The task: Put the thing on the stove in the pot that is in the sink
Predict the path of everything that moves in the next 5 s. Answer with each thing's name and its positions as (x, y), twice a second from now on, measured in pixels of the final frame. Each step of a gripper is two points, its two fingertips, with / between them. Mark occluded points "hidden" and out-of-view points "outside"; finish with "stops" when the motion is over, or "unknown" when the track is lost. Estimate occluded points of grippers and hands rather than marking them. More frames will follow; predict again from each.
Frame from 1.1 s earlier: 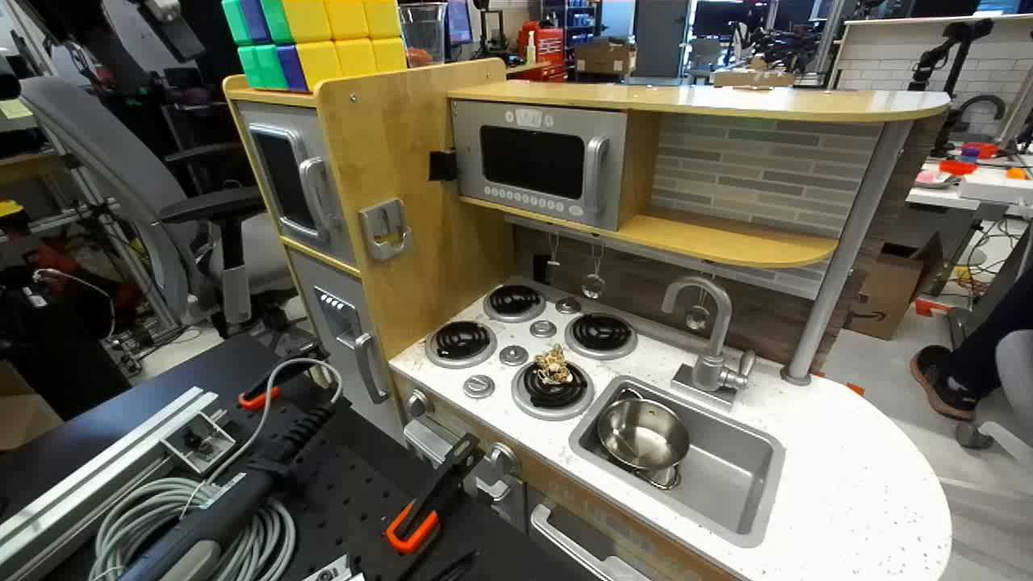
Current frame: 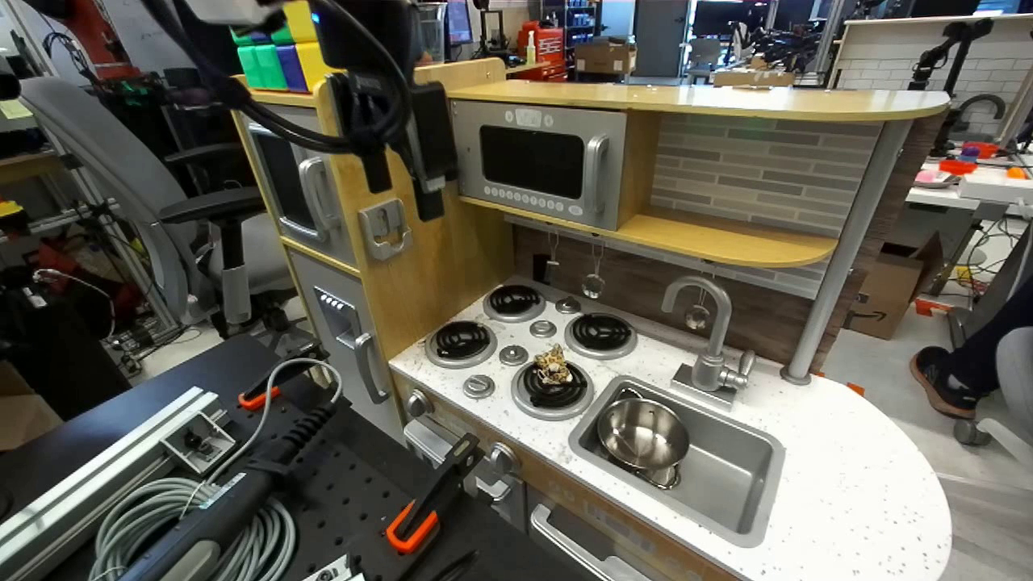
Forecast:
small spotted leopard toy: (552, 366) (552, 366) (552, 366) (552, 366) (552, 366) (553, 367) (555, 368) (557, 354) (579, 377) (606, 410) (630, 439)
gripper: (433, 216)/(386, 193) (529, 262)/(491, 234) (551, 268)/(517, 241) (547, 316)/(519, 287) (551, 387)/(528, 356) (569, 385)/(544, 356) (573, 388)/(551, 359) (569, 376)/(561, 363) (603, 380)/(600, 373) (681, 409)/(674, 393) (662, 378)/(651, 338)

